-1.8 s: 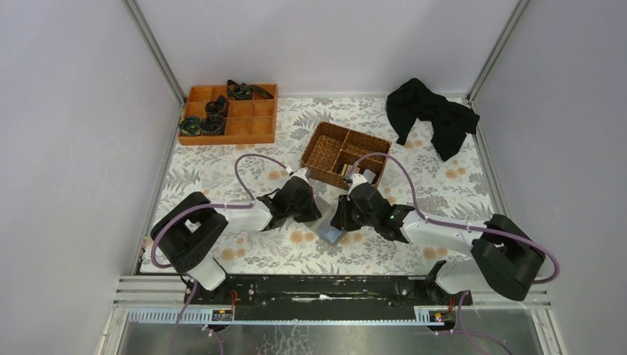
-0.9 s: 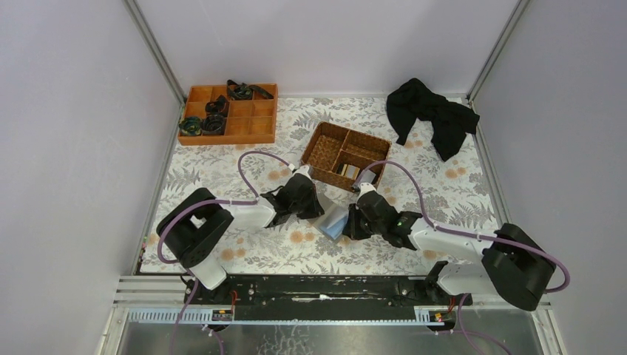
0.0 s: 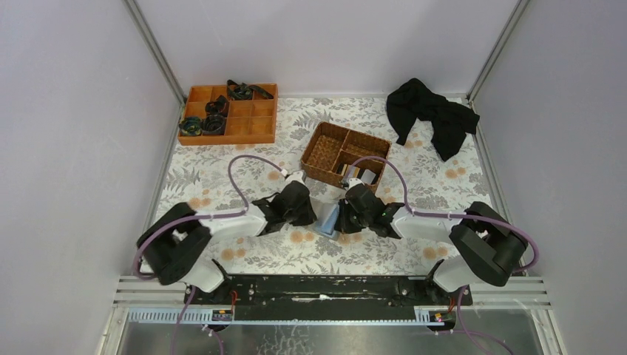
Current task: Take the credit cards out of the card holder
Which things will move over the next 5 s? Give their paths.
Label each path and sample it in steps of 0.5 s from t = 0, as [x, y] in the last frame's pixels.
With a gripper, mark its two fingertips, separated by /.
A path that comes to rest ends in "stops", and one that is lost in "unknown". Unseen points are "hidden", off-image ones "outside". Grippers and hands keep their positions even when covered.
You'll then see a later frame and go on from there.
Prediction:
robot's left gripper: [314, 218]/[317, 218] [310, 202]/[313, 202] [298, 205]/[300, 205] [291, 218]/[291, 218] [295, 217]/[295, 217] [300, 215]/[300, 215] [300, 215]/[300, 215] [300, 215]/[300, 215] [300, 215]/[300, 215] [293, 208]/[293, 208] [313, 222]/[313, 222]
robot's right gripper: [335, 225]/[335, 225] [334, 223]/[334, 223] [332, 221]/[332, 221] [331, 221]/[331, 221] [332, 218]/[332, 218] [335, 216]/[335, 216] [338, 216]/[338, 216] [336, 215]/[336, 215] [332, 214]/[332, 214] stops

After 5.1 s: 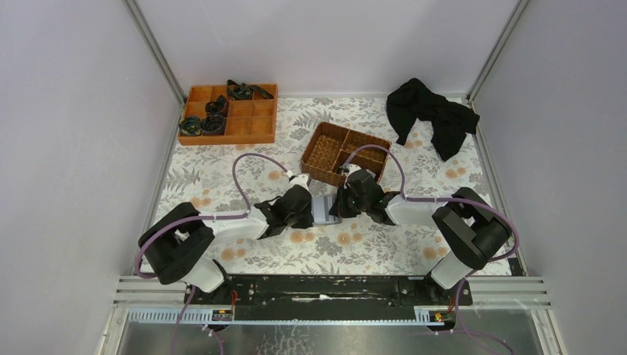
robot's left gripper: [313, 220]/[313, 220] [309, 217]/[309, 217] [294, 213]/[308, 209] [303, 214]/[313, 207] [308, 211]/[314, 207] [308, 211]/[310, 209] [309, 210]/[311, 208] [310, 211]/[312, 209] [311, 210]/[315, 205] [313, 208]/[317, 203] [320, 209]/[324, 204]
robot's right gripper: [330, 211]/[330, 211] [325, 206]/[325, 206] [323, 206]/[323, 206] [324, 209]/[324, 209] [324, 209]/[324, 209] [324, 209]/[324, 209] [324, 208]/[324, 208] [325, 207]/[325, 207] [325, 207]/[325, 207] [326, 204]/[326, 204] [324, 196]/[324, 196]

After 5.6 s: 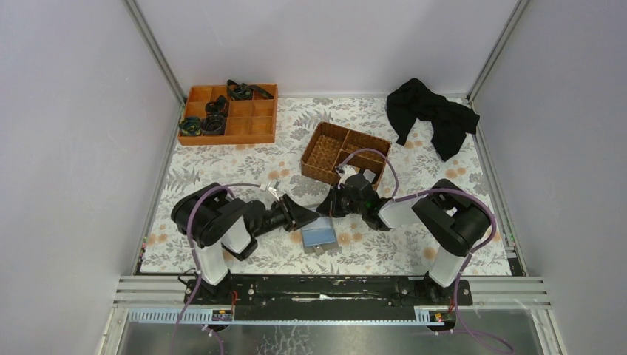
robot's left gripper: [316, 216]/[318, 213] [314, 207]/[317, 205] [311, 210]/[315, 209] [301, 198]/[305, 197] [292, 197]/[301, 193] [285, 198]/[297, 193] [309, 200]/[314, 198] [310, 219]/[312, 218] [306, 222]/[307, 221] [300, 224]/[302, 223] [296, 234]/[298, 234]
robot's right gripper: [319, 210]/[319, 210] [328, 214]/[338, 212] [337, 223]/[339, 222] [334, 235]/[336, 235] [334, 240]/[335, 239] [314, 240]/[316, 238] [340, 211]/[341, 210] [337, 217]/[337, 217] [334, 220]/[334, 220] stops

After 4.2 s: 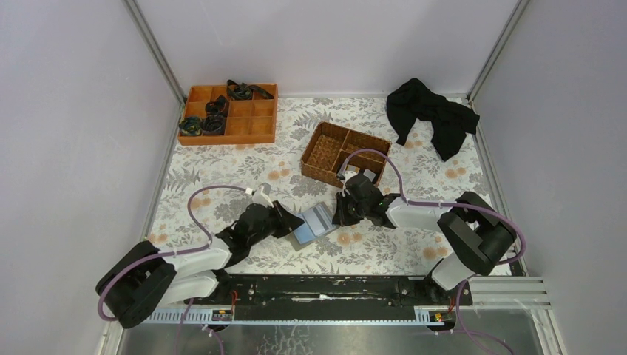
robot's left gripper: [303, 222]/[304, 222] [299, 228]/[300, 228] [299, 233]/[299, 232] [299, 233]/[299, 232] [299, 232]/[300, 231] [299, 231]/[300, 231] [299, 231]/[299, 231] [289, 225]/[290, 225] [288, 223]/[289, 222] [297, 221]/[299, 221] [310, 228]/[315, 226]
robot's right gripper: [333, 220]/[333, 220] [332, 220]/[332, 220] [331, 215]/[331, 215] [330, 218]/[330, 218] [326, 219]/[326, 219] [322, 225]/[322, 225] [313, 224]/[313, 224] [303, 226]/[303, 226] [306, 226]/[306, 226] [329, 206]/[331, 205] [337, 206]/[337, 206]

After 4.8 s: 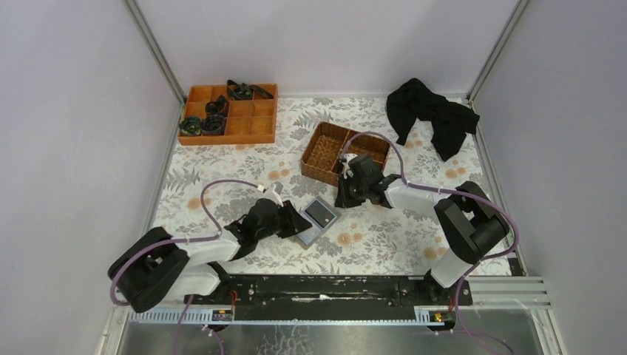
robot's right gripper: [335, 203]/[336, 202] [339, 216]/[339, 216] [336, 226]/[336, 226] [327, 211]/[327, 211] [329, 218]/[329, 218] [326, 217]/[326, 217] [327, 217]/[327, 217] [332, 213]/[332, 213] [328, 216]/[328, 216] stops

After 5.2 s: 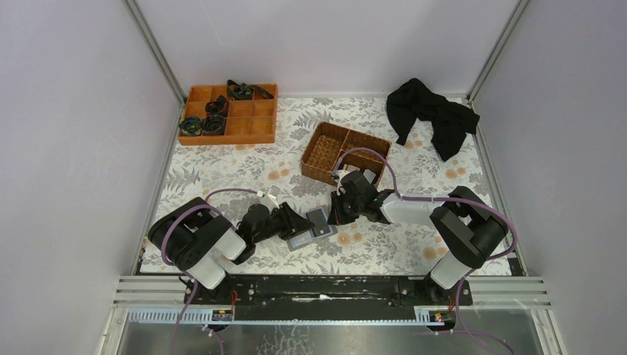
black credit card: [317, 223] [315, 222] [314, 222] [311, 219] [308, 219] [307, 223] [305, 222] [294, 203] [302, 178] [319, 163] [323, 165]
robot's left gripper: [311, 227]/[315, 225] [313, 226]/[317, 224] [315, 226]/[319, 223] [315, 224]/[318, 221] [310, 223]/[313, 220] [308, 228]/[311, 225] [306, 226]/[306, 226] [294, 209]/[294, 209] [303, 183]/[303, 183] [321, 169]/[321, 169] [322, 174]/[322, 174]
robot's right gripper: [328, 221]/[328, 221] [325, 219]/[325, 219] [324, 219]/[324, 219] [323, 220]/[323, 220] [320, 220]/[320, 220] [327, 222]/[327, 222] [327, 222]/[327, 222] [328, 219]/[328, 219] [336, 181]/[343, 178] stops

